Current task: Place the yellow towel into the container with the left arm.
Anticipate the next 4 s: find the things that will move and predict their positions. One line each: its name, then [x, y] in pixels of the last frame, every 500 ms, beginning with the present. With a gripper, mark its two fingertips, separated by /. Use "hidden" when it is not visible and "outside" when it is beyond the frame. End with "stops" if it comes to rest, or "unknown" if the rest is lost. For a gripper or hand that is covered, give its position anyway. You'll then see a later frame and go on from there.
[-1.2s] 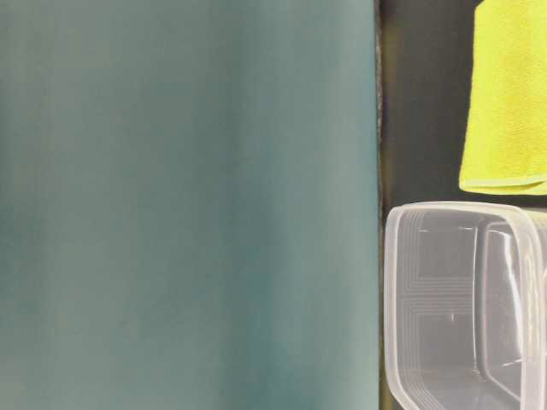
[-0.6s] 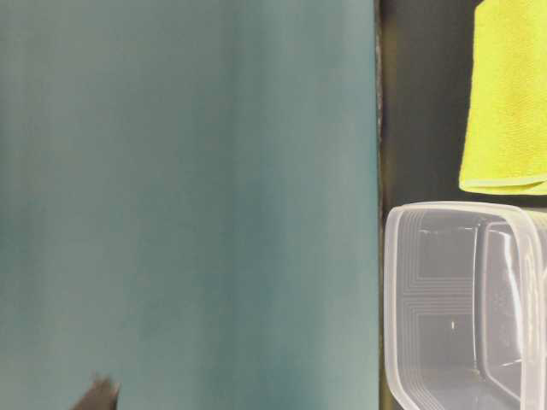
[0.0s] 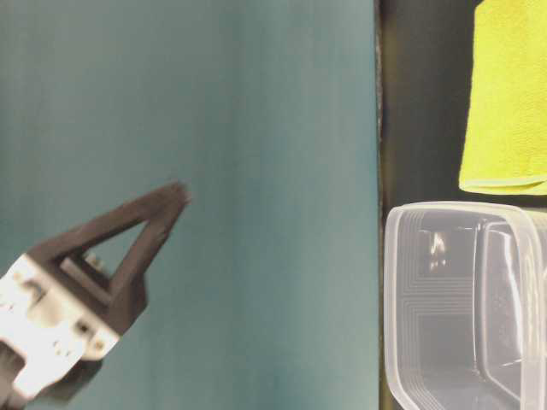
yellow towel: [516, 96] [516, 96] [516, 96] [523, 82] [334, 101] [319, 193] [359, 301] [433, 317] [496, 312]
black robot gripper: [187, 196]/[179, 184] [369, 83]/[362, 78] [520, 45]/[517, 56] [545, 37]/[545, 43] [306, 89]/[301, 88] [281, 189]/[275, 186] [325, 297]/[320, 293] [359, 322]/[340, 307] [384, 325]/[350, 301]

